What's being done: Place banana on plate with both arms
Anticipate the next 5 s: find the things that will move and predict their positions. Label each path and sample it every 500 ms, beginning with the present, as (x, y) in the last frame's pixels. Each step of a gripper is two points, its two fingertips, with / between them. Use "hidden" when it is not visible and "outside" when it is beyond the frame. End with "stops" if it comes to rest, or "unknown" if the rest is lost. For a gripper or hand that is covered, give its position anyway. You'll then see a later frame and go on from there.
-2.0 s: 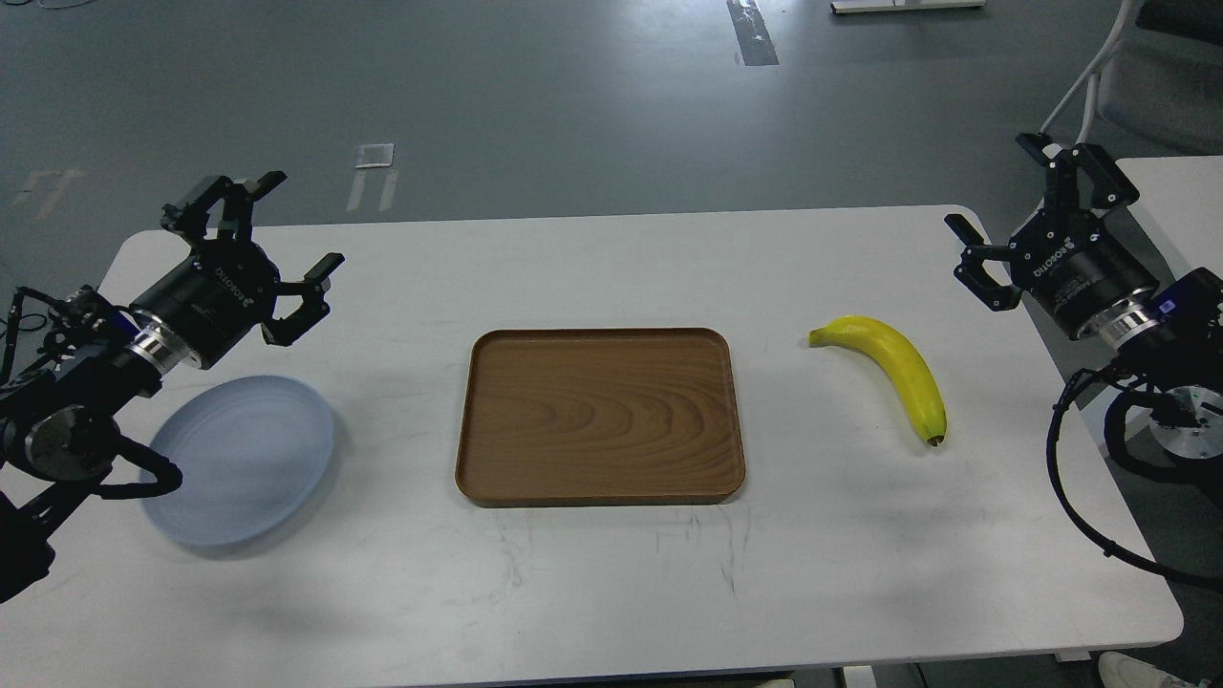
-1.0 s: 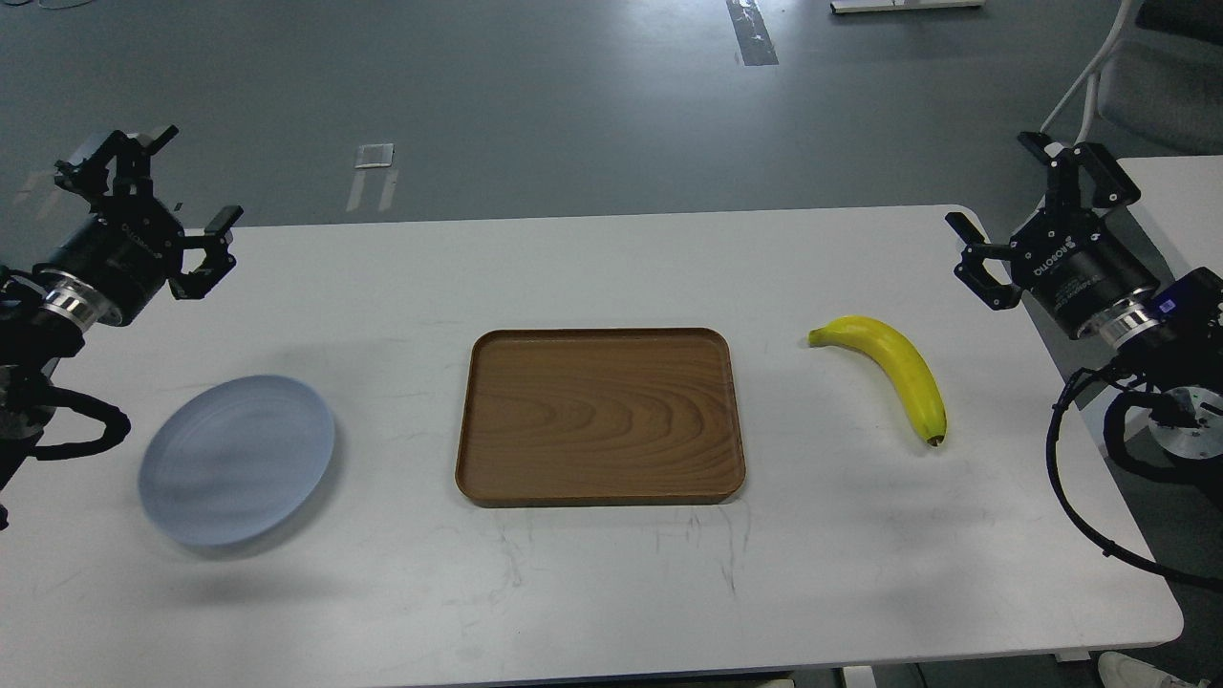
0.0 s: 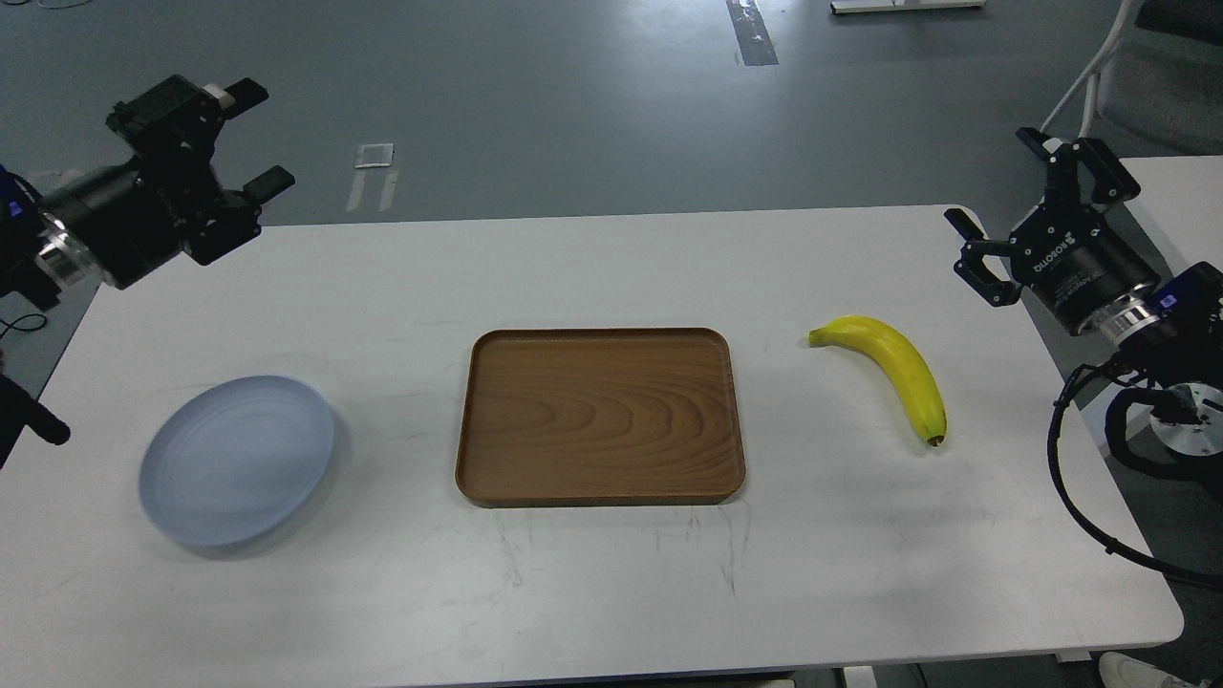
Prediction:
light blue plate: (237, 461) (237, 461) (237, 461) (237, 461) (237, 461) (241, 461) (239, 447) (304, 379) (481, 351) (597, 375) (618, 398)
robot's left gripper: (249, 75)/(278, 157) (258, 294)/(203, 294) (184, 399)/(118, 402) (173, 440)/(107, 446) (174, 463)/(118, 469) (160, 465)/(160, 465) (156, 445)/(156, 445) (215, 333)/(215, 333) (428, 298)/(428, 298) (548, 327)/(548, 327) (559, 360)/(559, 360)
robot's right gripper: (1027, 130)/(956, 206) (1020, 130)/(950, 205) (1022, 127)/(951, 203) (1023, 127)/(952, 203) (1024, 129)/(953, 205) (1026, 128)/(955, 204) (1024, 129)/(953, 204) (1029, 122)/(957, 199) outside/(931, 59) outside/(937, 12) outside/(950, 19)

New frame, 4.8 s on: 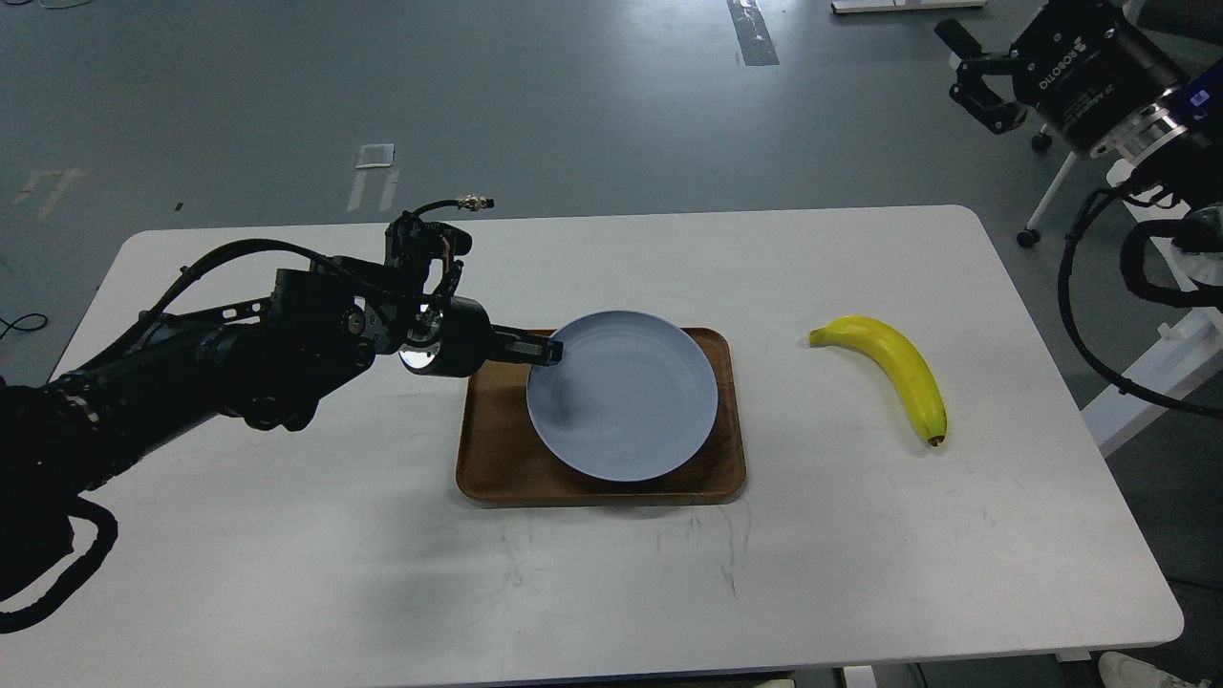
light blue plate: (623, 396) (610, 402) (598, 407) stops
yellow banana: (894, 369) (894, 369) (894, 369) (894, 369) (894, 369) (894, 369) (894, 369) (894, 369) (894, 369) (894, 369) (866, 306)
robot's left gripper: (564, 352)/(564, 352) (547, 359)/(547, 359) (538, 365)/(538, 365) (558, 348)/(501, 347) (423, 66)/(430, 143) outside/(341, 78) outside/(339, 78) outside/(337, 87) (274, 1)/(314, 88) stops
robot's right gripper: outside/(950, 16) outside/(952, 25) outside/(952, 29) outside/(969, 25) outside/(1031, 82) (891, 241)/(949, 248) (884, 311)/(948, 287) (850, 342)/(910, 308) (847, 370)/(904, 337) (887, 366)/(894, 363) (886, 315)/(886, 315)

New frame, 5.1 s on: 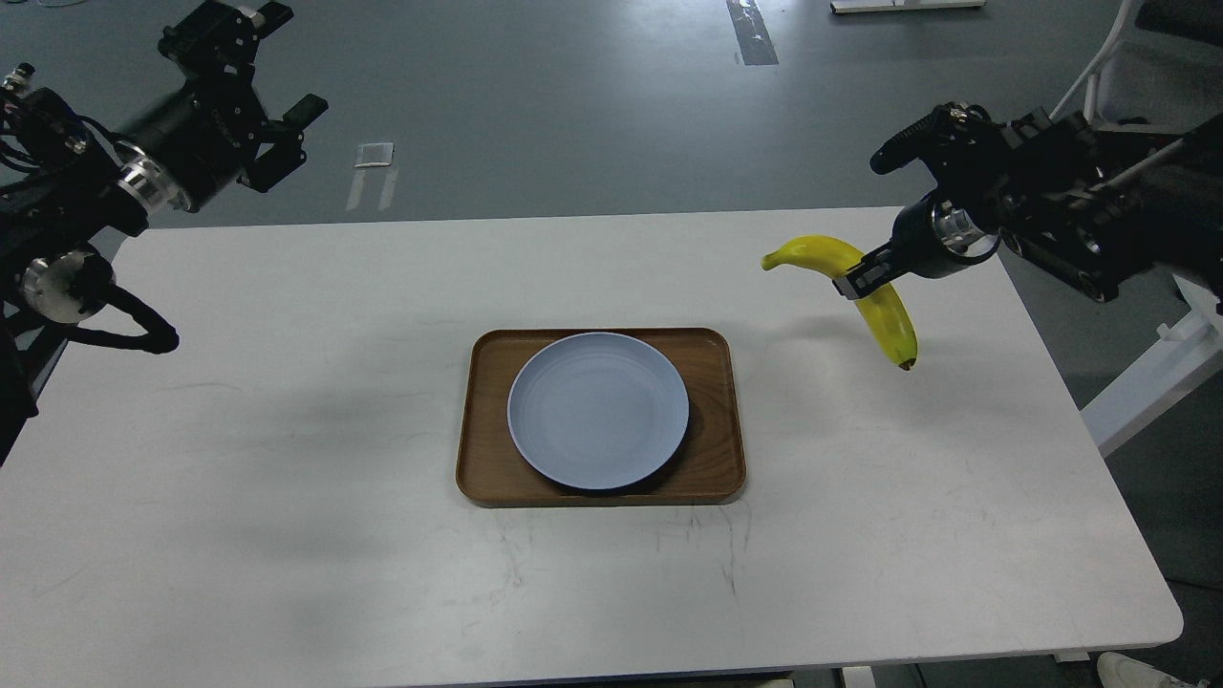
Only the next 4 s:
yellow banana: (858, 289) (756, 309) (659, 329) (647, 345) (641, 368) (636, 376) (602, 407) stops
robot's left gripper: outside/(311, 83) outside/(301, 78) outside/(284, 74) outside/(275, 74) outside/(273, 75) outside/(260, 75) outside/(260, 75) outside/(264, 86) (255, 81)/(304, 159)
robot's right gripper: (865, 288)/(865, 287) (647, 303)/(647, 302) (655, 323)/(656, 322) (643, 338)/(646, 336) (635, 369)/(647, 365) (621, 374)/(651, 367) (604, 362)/(659, 351) (605, 137)/(651, 177) (814, 94)/(785, 171)

